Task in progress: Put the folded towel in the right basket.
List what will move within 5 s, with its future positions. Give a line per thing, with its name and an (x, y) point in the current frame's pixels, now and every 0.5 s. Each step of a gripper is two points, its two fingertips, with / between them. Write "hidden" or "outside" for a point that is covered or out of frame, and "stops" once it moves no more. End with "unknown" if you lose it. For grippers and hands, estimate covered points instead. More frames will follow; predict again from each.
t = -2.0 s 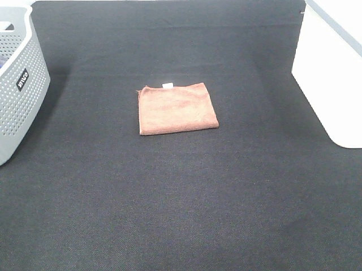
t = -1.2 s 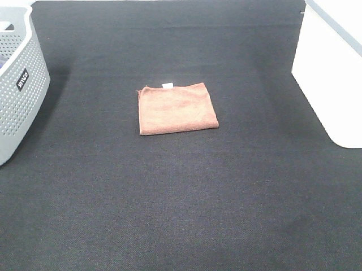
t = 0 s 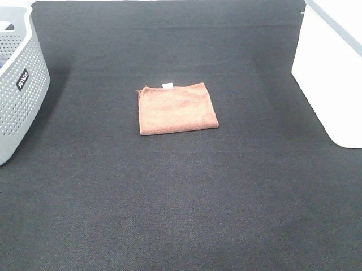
black robot gripper: outside outside outside outside outside outside outside (293, 23)/(326, 28) (224, 53)/(254, 59) (201, 86)/(229, 94) (200, 95)/(225, 103)

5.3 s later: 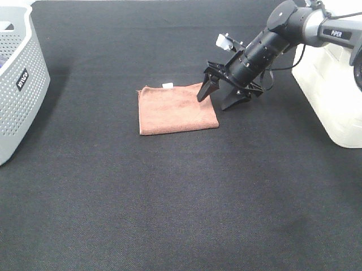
folded orange towel: (177, 109) (176, 109) (205, 84) (241, 51) (277, 19) hidden hidden hidden hidden hidden hidden
black robot gripper: (199, 101)/(222, 110) (194, 110)/(210, 108) outside outside outside outside outside outside outside outside outside

